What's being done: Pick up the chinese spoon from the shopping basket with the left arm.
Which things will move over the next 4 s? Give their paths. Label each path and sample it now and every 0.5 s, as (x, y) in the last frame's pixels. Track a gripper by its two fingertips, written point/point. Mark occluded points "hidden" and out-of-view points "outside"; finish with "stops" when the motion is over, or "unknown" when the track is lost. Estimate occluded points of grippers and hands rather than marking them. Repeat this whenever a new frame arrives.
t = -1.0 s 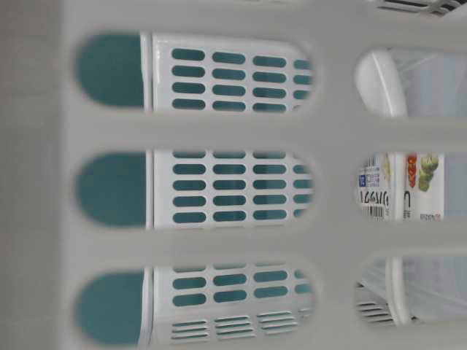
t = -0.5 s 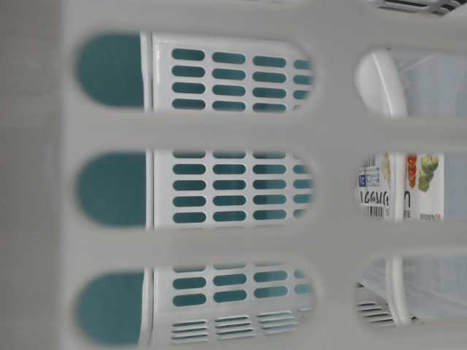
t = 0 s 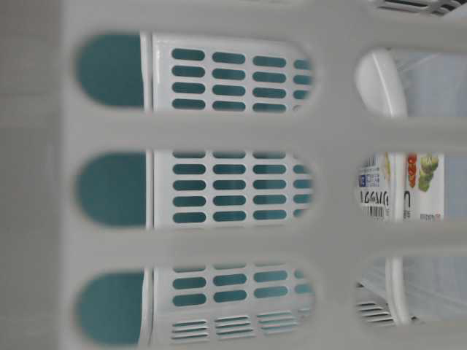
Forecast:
white Chinese spoon: (387, 160) (387, 160) (390, 160) (394, 160) (366, 162) (321, 164) hidden hidden (47, 270)
robot gripper: outside (169, 255)/(151, 251) (272, 218)/(253, 209) (374, 181)/(356, 167) (397, 160)/(382, 145) (339, 160)/(332, 149) outside outside outside

